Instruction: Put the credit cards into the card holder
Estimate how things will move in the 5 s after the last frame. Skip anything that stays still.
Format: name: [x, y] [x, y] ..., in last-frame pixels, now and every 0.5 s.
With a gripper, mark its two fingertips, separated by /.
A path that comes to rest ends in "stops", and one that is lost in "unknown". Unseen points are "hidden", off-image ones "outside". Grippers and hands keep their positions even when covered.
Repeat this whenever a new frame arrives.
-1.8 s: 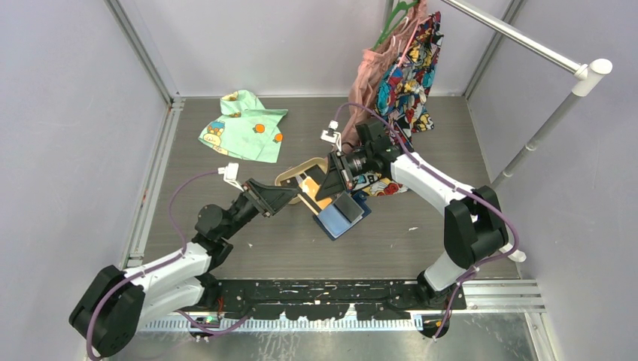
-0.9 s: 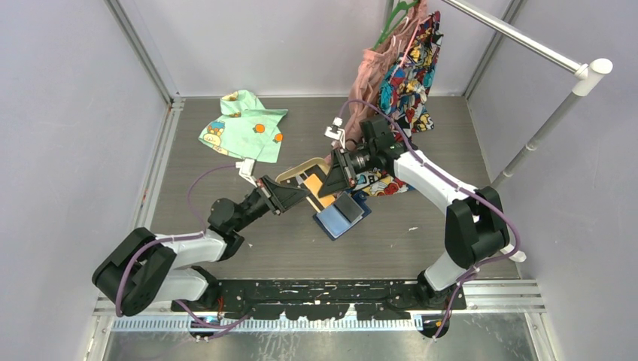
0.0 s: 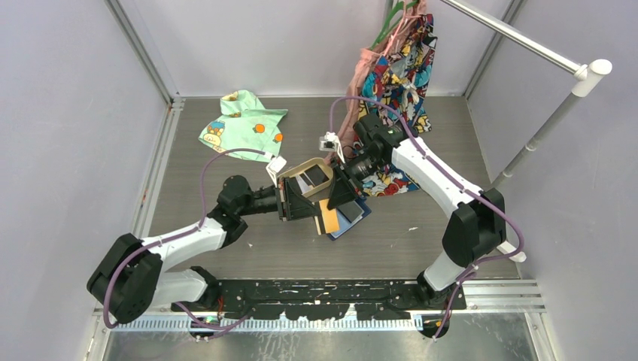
orange credit card with black stripe: [326, 216] [334, 211] [369, 211] [375, 213] [372, 217] [366, 230] [366, 231] [367, 231] [364, 230] [357, 230] [354, 229]
blue card holder: [341, 214] [341, 214] [341, 214] [342, 216] [347, 226] [352, 238] [354, 238] [355, 237] [354, 237] stops
robot's left gripper: [321, 210]/[321, 211] [307, 209]/[313, 214] [319, 206]/[331, 212] [337, 198]/[350, 206] [345, 214]/[350, 220] [332, 216]/[341, 226] [339, 244]/[346, 263] [350, 245]/[354, 263] [343, 249]/[345, 258] [331, 240]/[336, 254] [318, 229]/[330, 239]
robot's right gripper: [327, 207]/[327, 204] [336, 203]/[336, 203] [374, 205]/[374, 205] [379, 206]/[379, 206] [377, 207]/[377, 207] [369, 223]/[369, 223] [365, 225]/[365, 225] [366, 223]/[366, 223] [365, 221]/[365, 221] [356, 219]/[356, 219] [356, 219]/[356, 219]

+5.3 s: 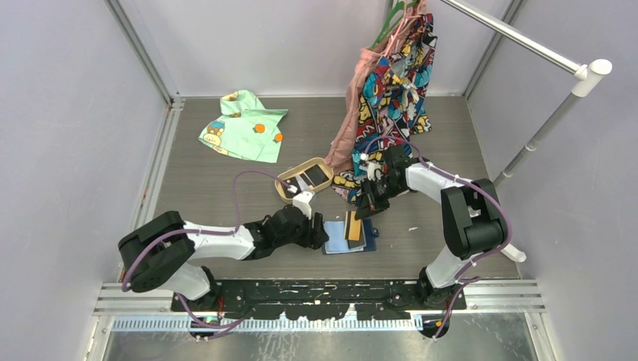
orange credit card with black stripe: [353, 226] [352, 225] [355, 220] [358, 215] [360, 211] [359, 211] [359, 218] [359, 220] stops
blue card holder: [350, 236] [350, 238] [351, 240] [351, 242] [352, 242] [353, 232] [354, 225] stops
robot's left gripper: [314, 231]/[328, 236] [324, 226]/[333, 227] [331, 226]/[331, 226] [330, 223]/[336, 232] [353, 242]/[354, 256] [348, 235]/[351, 247] [335, 228]/[342, 239] [325, 212]/[337, 218] [330, 222]/[337, 224] stops
robot's right gripper: [356, 218]/[356, 218] [356, 218]/[356, 218] [356, 218]/[356, 218] [357, 209]/[357, 209] [365, 203]/[365, 203] [364, 203]/[364, 203] [364, 212]/[364, 212] [369, 212]/[369, 212] [365, 214]/[365, 214] [363, 216]/[363, 216] [359, 217]/[359, 217]

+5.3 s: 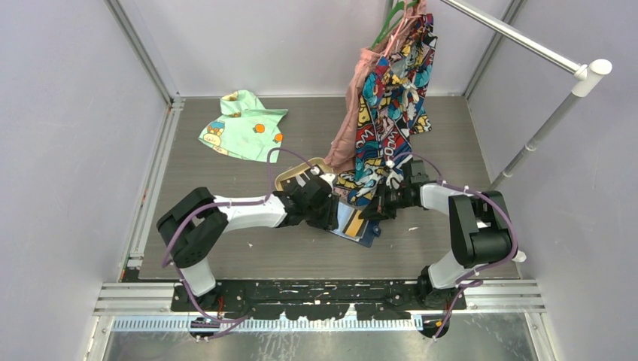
orange credit card with black stripe: [355, 223] [352, 225] [350, 225] [350, 224] [349, 224] [349, 225] [348, 225] [346, 225] [343, 224] [340, 219] [340, 218]
robot's left gripper: [326, 223]/[337, 225] [320, 224]/[328, 226] [322, 225]/[325, 226] [323, 226]/[327, 226] [324, 221]/[331, 223] [338, 217]/[351, 220] [341, 219]/[358, 227] [339, 216]/[356, 225] [339, 217]/[352, 224] [339, 214]/[348, 218] [331, 213]/[342, 217]

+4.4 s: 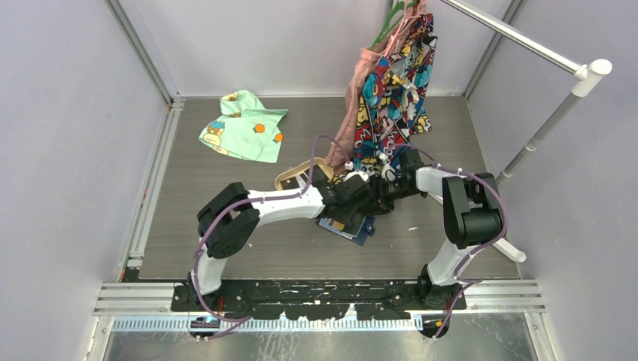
robot's left gripper: [340, 215]/[348, 219] [333, 214]/[345, 219] [311, 214]/[321, 217] [317, 218]/[325, 220] [315, 222]/[325, 224] [312, 214]/[320, 215] [313, 218]/[320, 219] [309, 217]/[317, 217] [318, 215]/[326, 214] [322, 221]/[330, 219] [324, 218]/[331, 217]
robot's right gripper: [356, 211]/[361, 214] [358, 214]/[359, 214] [353, 217]/[353, 217] [348, 212]/[348, 212] [350, 208]/[351, 209] [348, 215]/[348, 215] [342, 216]/[342, 216] [346, 212]/[347, 212] [342, 221]/[342, 221] stops

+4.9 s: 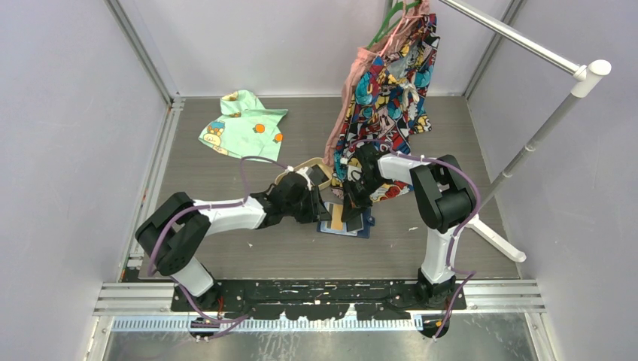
orange credit card with black stripe: [337, 217] [337, 217] [338, 217] [342, 216] hidden hidden hidden hidden [359, 219] stops
robot's left gripper: [323, 219]/[331, 217] [324, 220]/[333, 219] [325, 223]/[333, 221] [331, 220]/[338, 218] [339, 216]/[346, 214] [353, 215]/[361, 213] [352, 218]/[360, 216] [349, 219]/[357, 218] [347, 221]/[355, 219] stops
robot's right gripper: [344, 220]/[344, 220] [344, 220]/[344, 220] [344, 220]/[344, 220] [345, 216]/[347, 216] [350, 210]/[353, 210] [360, 203]/[364, 205] [362, 200]/[366, 201] [368, 203]/[369, 204] [363, 210]/[367, 210] [364, 202]/[367, 202] [361, 213]/[363, 213]

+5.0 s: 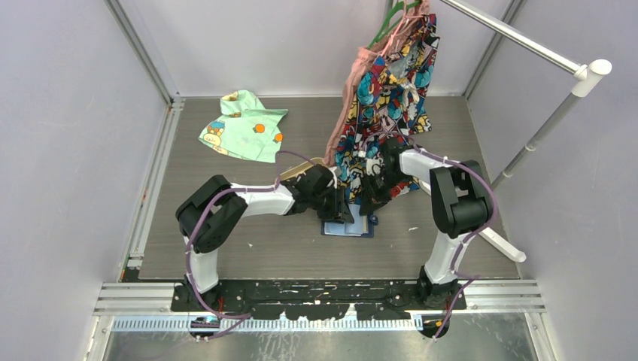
robot's left gripper: [344, 222]/[353, 221] [343, 221]/[355, 220] [342, 222]/[345, 222] [343, 222]/[346, 221] [335, 219]/[347, 215] [313, 205]/[336, 202] [265, 175]/[289, 170] [256, 187]/[277, 179] [274, 197]/[284, 191] [278, 196]/[284, 192] [281, 196]/[285, 194]
robot's right gripper: [360, 214]/[362, 214] [348, 215]/[350, 216] [350, 208]/[352, 210] [353, 213]/[353, 213] [340, 214]/[341, 214] [334, 215]/[334, 215] [349, 195]/[351, 194] [320, 173]/[330, 155] [291, 182]/[304, 176] [289, 184]/[302, 181] [292, 182]/[305, 177]

